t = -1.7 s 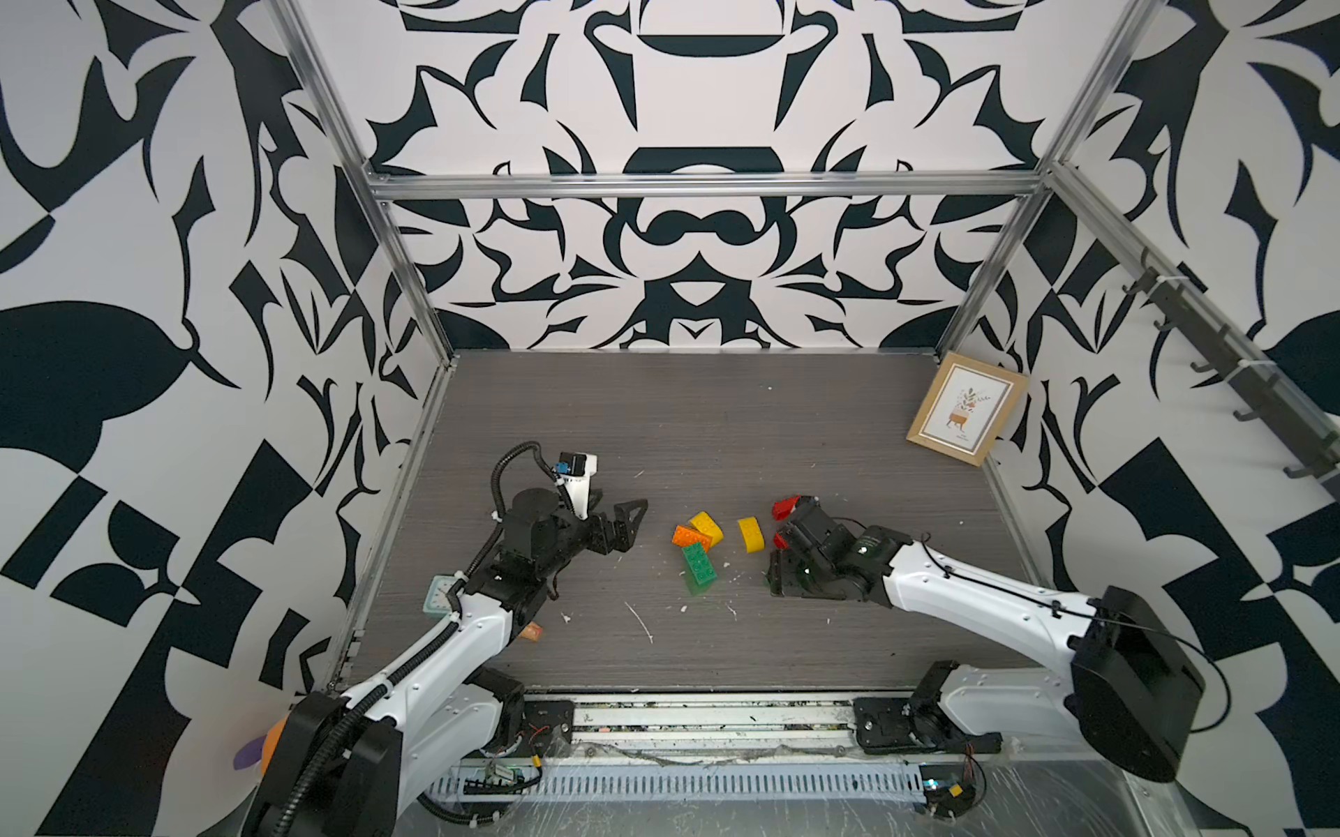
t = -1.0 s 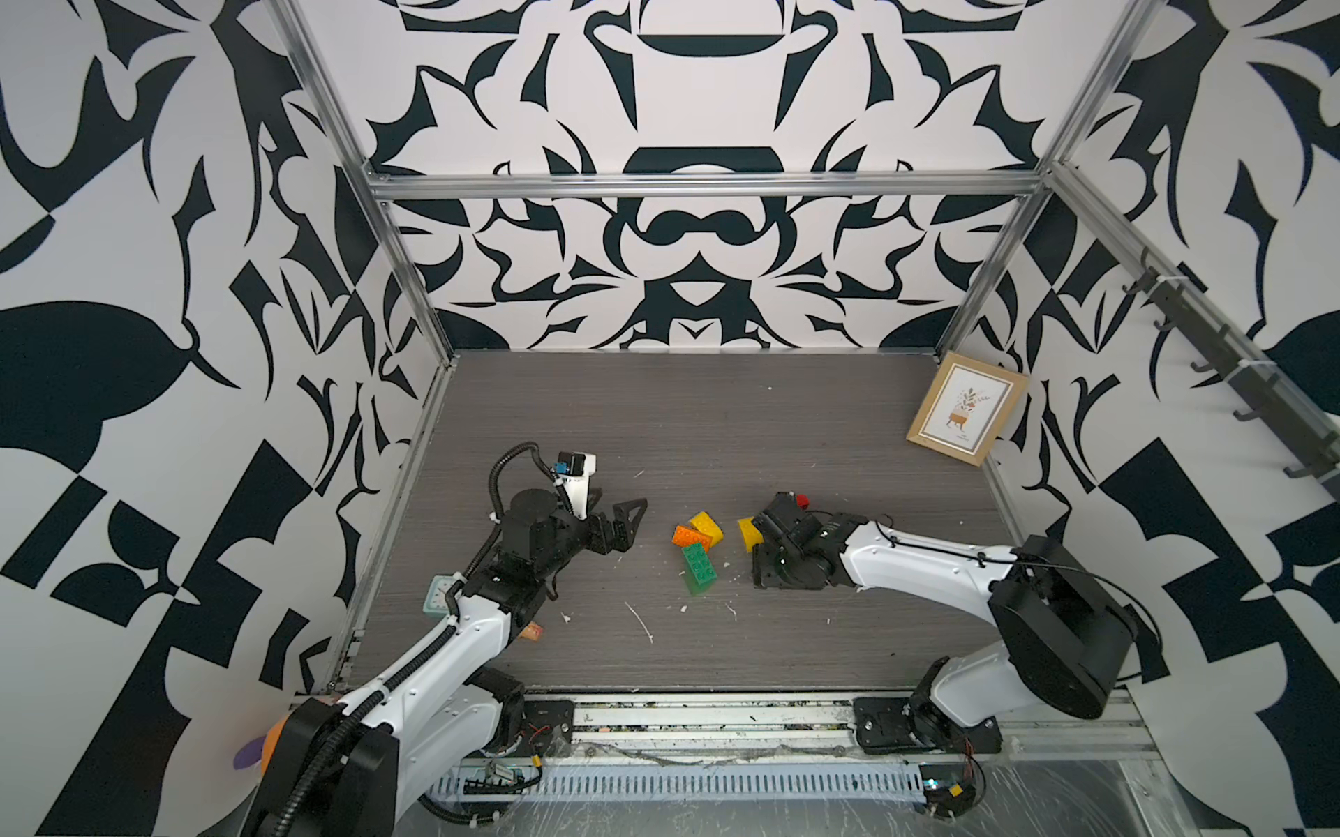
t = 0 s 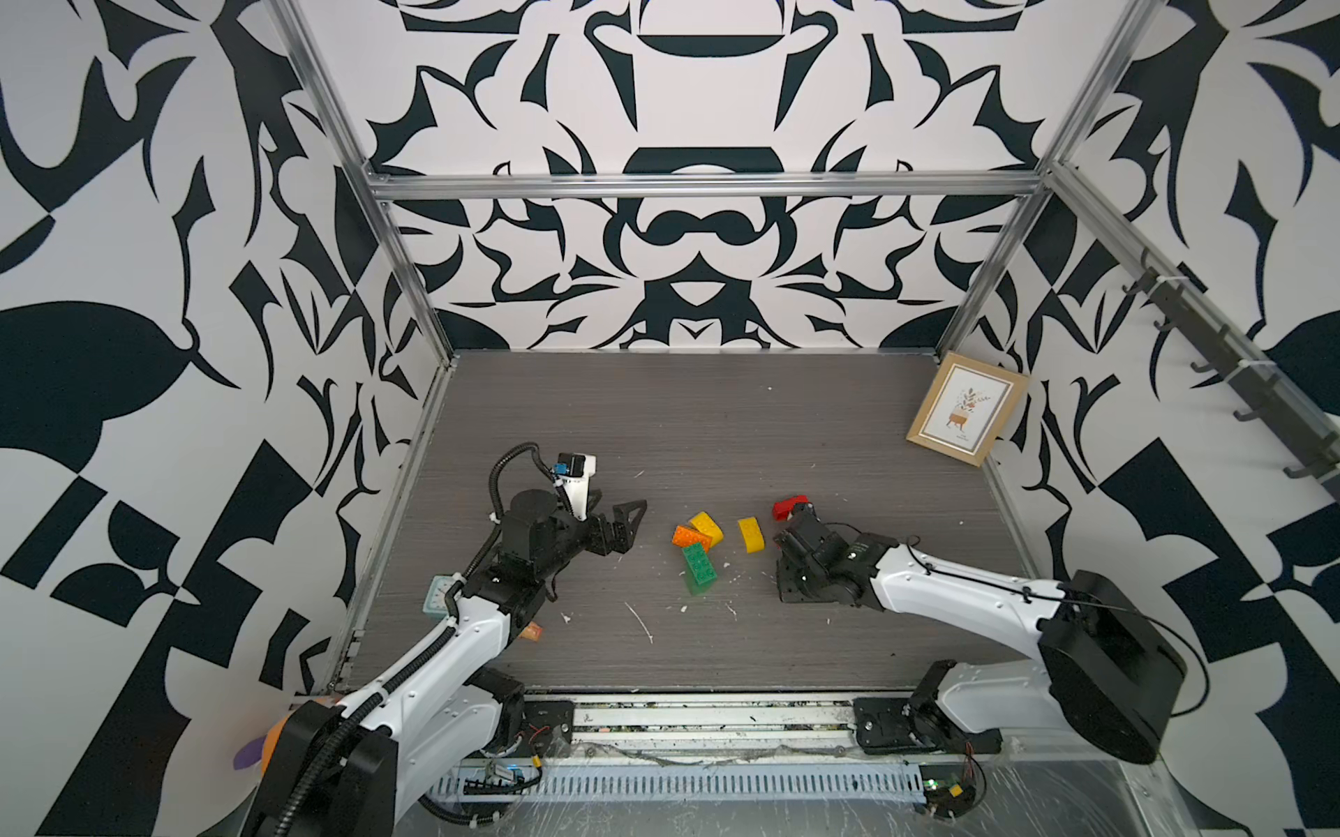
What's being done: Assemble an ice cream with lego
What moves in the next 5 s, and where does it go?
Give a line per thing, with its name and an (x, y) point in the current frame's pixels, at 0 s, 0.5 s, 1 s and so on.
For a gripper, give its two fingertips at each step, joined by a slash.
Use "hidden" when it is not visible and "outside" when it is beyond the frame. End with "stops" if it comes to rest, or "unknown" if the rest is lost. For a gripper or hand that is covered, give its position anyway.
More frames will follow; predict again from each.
dark green lego brick: hidden hidden (693, 490) (689, 491) (657, 509) (625, 566) (627, 586) hidden hidden hidden hidden
robot's left gripper: (601, 492)/(644, 503) (626, 439)/(662, 465) (680, 467)/(689, 505) (695, 483)/(696, 499) (667, 465)/(678, 470) (605, 578)/(621, 574) (579, 566)/(620, 556) (498, 461)/(561, 452) (481, 464)/(541, 453) (491, 463)/(549, 454) (494, 466)/(552, 456)
robot's right gripper: (782, 582)/(797, 582) (739, 532)/(750, 524) (698, 517)/(703, 503) (689, 519)/(692, 503) (716, 501)/(733, 476) (714, 510)/(737, 490) (681, 547)/(707, 524) (616, 593)/(647, 572) (619, 622)/(653, 601) (608, 605)/(639, 587) (618, 598)/(636, 587)

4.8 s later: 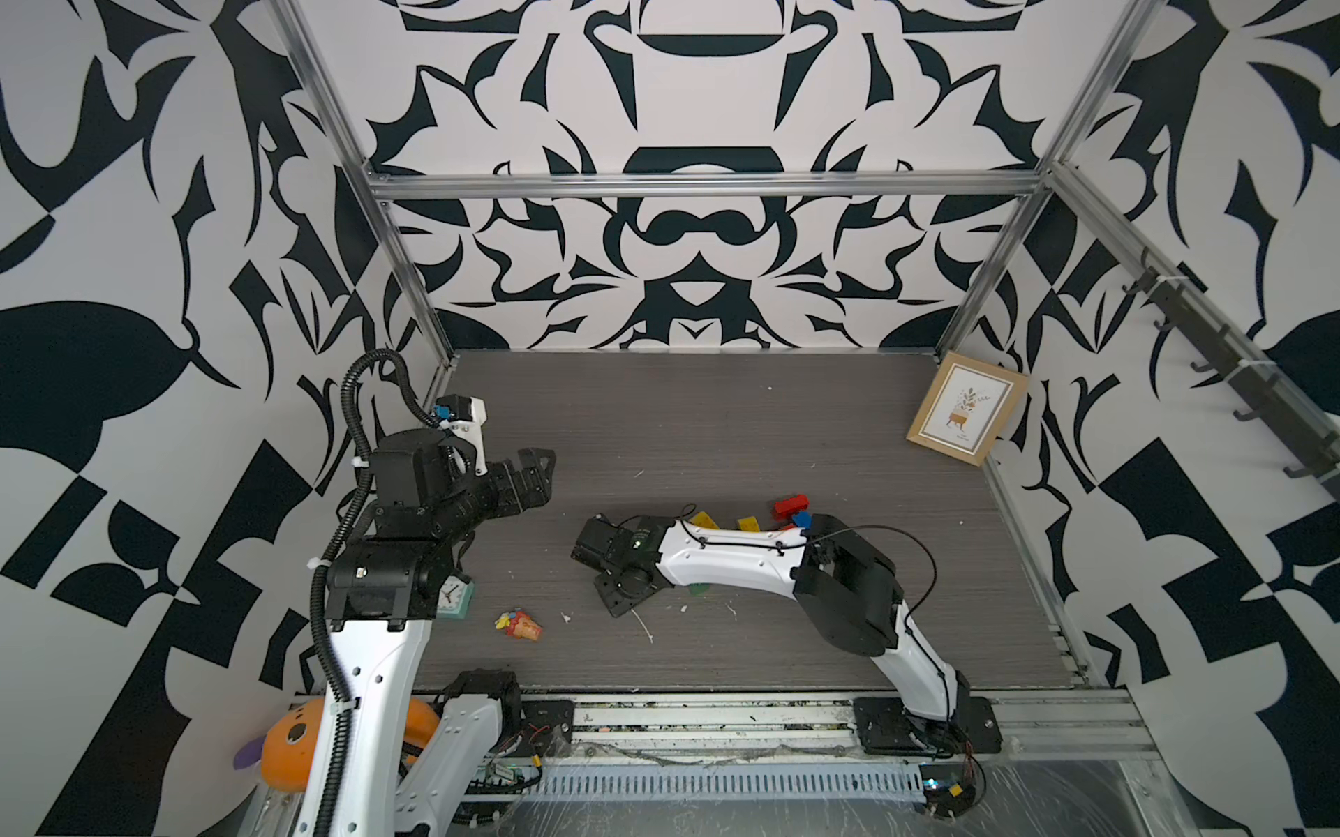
dark green lego brick: hidden hidden (678, 502) (689, 518) (685, 517) (667, 521) (644, 530) (622, 538) (617, 552) (613, 566) hidden
robot's left gripper: (493, 466)/(550, 456) (499, 464)/(555, 454) (570, 431)/(605, 435) (674, 459)/(684, 487) (689, 484)/(693, 509) (701, 490)/(703, 515) (700, 484)/(705, 496) (619, 520)/(635, 519) (607, 555)/(623, 554) (598, 559)/(628, 556) (551, 446)/(594, 441)
robot's right gripper: (614, 600)/(635, 586) (624, 597)/(639, 589) (668, 520)/(678, 508) (683, 537)/(685, 520) (681, 534)/(683, 517) (681, 530)/(683, 514) (684, 525)/(692, 500) (761, 491)/(790, 472) (767, 512)/(798, 489) (745, 532)/(774, 507) (645, 577)/(677, 550)

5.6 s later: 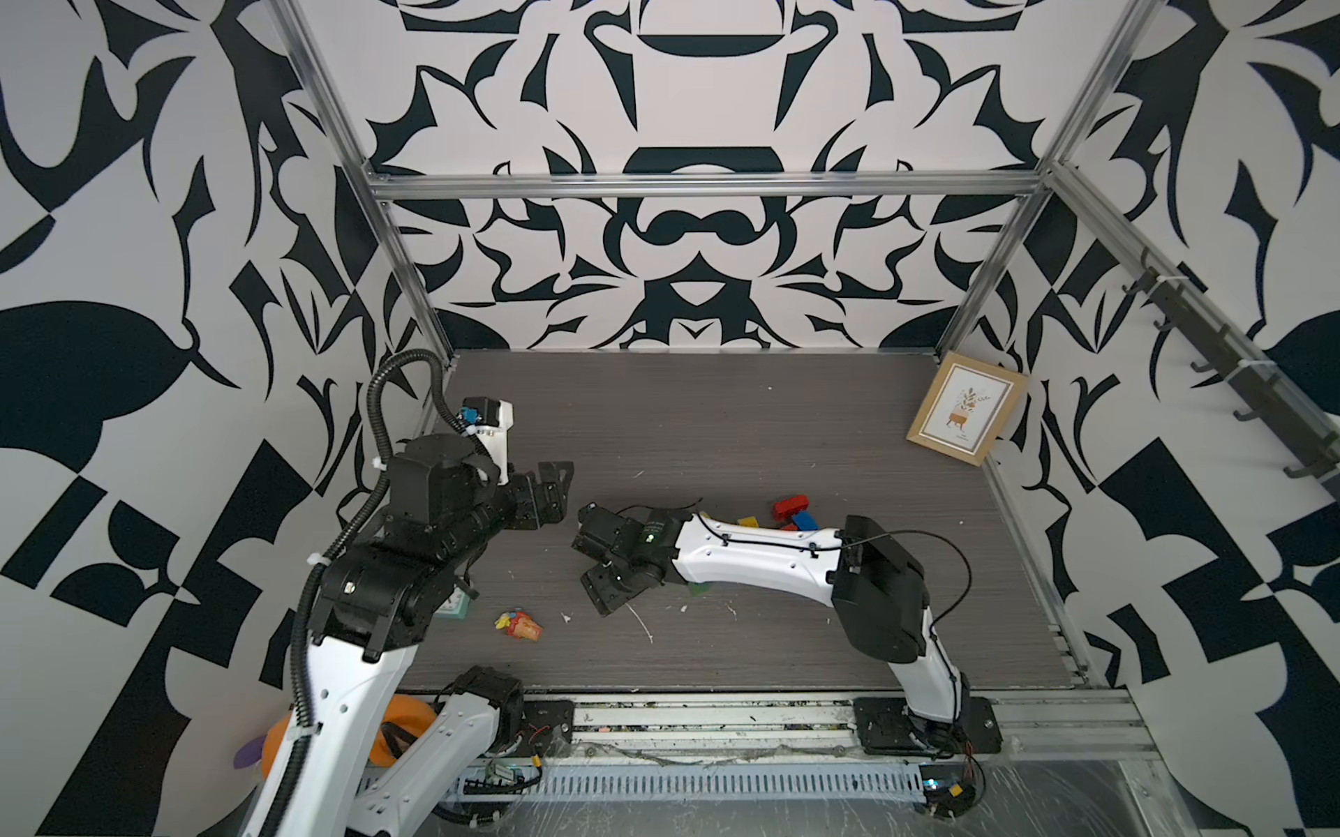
robot's left gripper: (513, 467)/(569, 467) (506, 481)/(567, 482) (508, 489)/(570, 489) (507, 486)/(569, 487) (501, 486)/(565, 485) (569, 489)/(617, 485) (589, 498)/(630, 496) (595, 507)/(636, 510) stops
robot's right gripper: (596, 594)/(630, 572) (595, 586)/(628, 566) (589, 578)/(609, 564) (590, 577)/(610, 562) (597, 578)/(610, 569) (649, 524)/(665, 515) (686, 550)/(702, 541) (691, 563)/(706, 554) stops

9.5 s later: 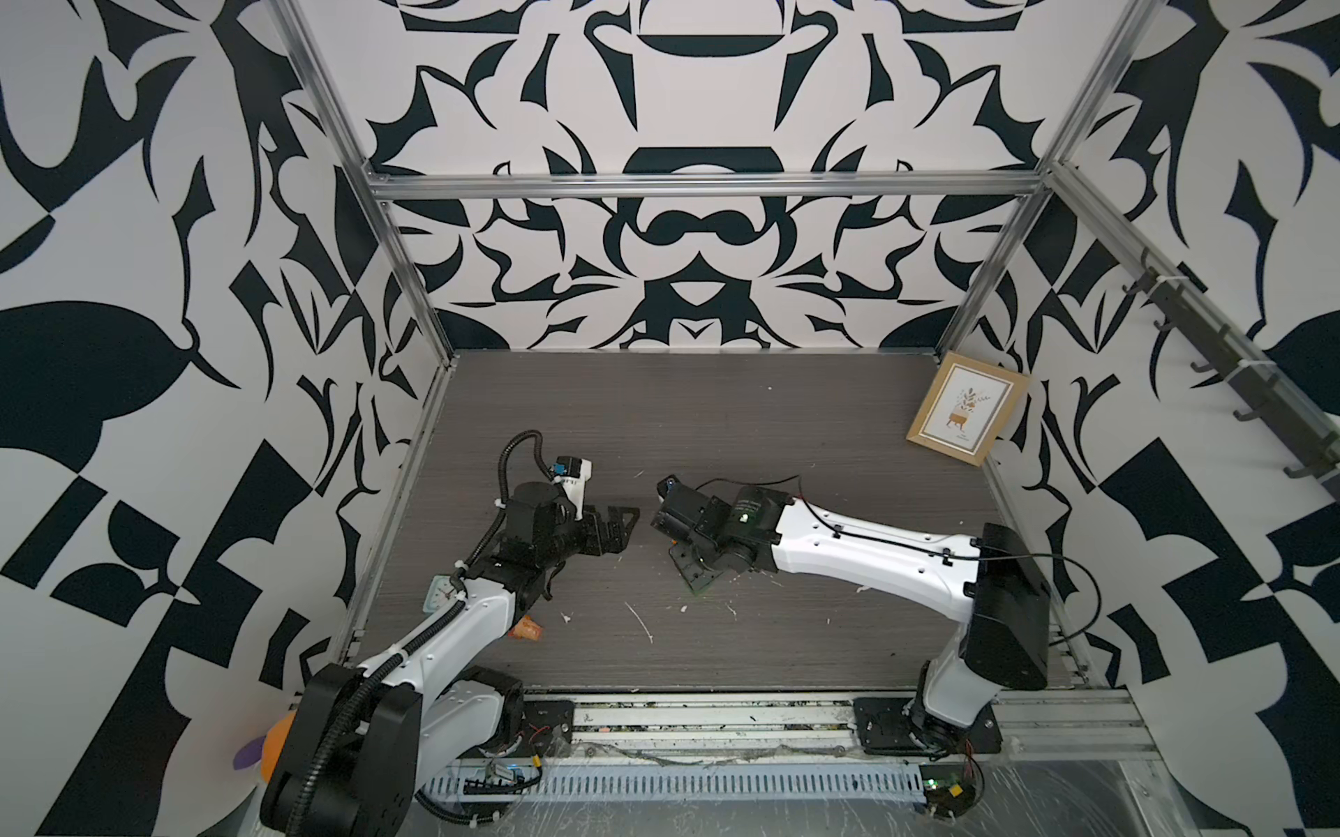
robot's left gripper: (595, 508)/(636, 511) (594, 507)/(636, 511) (594, 507)/(635, 510) (594, 506)/(635, 510) (594, 506)/(635, 509) (593, 506)/(635, 510) (593, 507)/(634, 510) (596, 520)/(635, 516) (633, 628)/(651, 623) (649, 639)/(652, 639) (653, 631)/(655, 631)

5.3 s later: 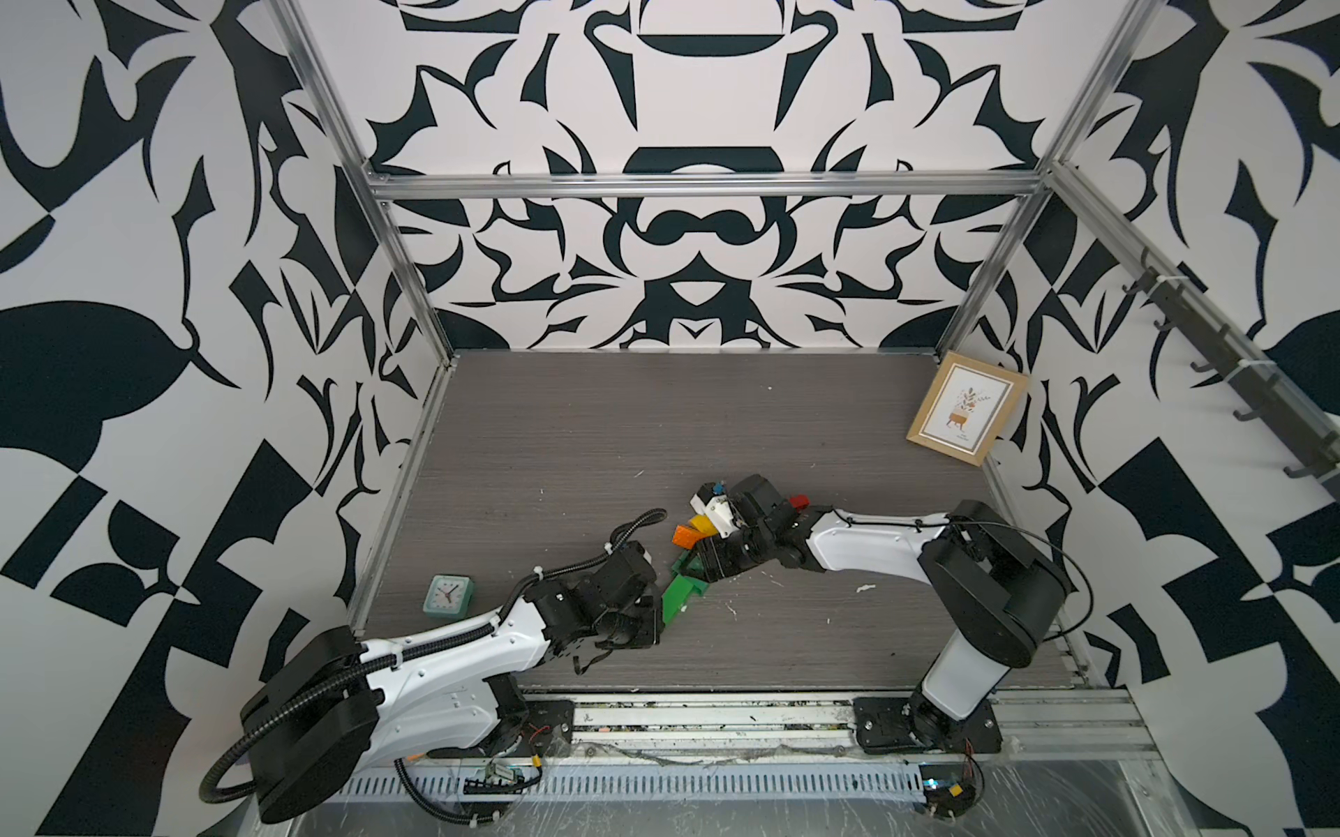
light green lego brick: (674, 598) hidden hidden (677, 574) (679, 575) (682, 574) stops
robot's left gripper: (662, 625)/(663, 625) (681, 623)/(682, 624) (707, 603)/(708, 603) (641, 571)/(666, 572) (646, 570)/(666, 566) (652, 575)/(671, 571) (657, 568)/(675, 566) (647, 555)/(672, 555) (657, 555)/(678, 556) (665, 551)/(684, 553) (679, 548)/(698, 549)
robot's right gripper: (682, 571)/(702, 564) (689, 553)/(709, 547) (704, 562)/(724, 556) (721, 575)/(744, 566) (716, 607)/(736, 581) (710, 604)/(726, 582) stops

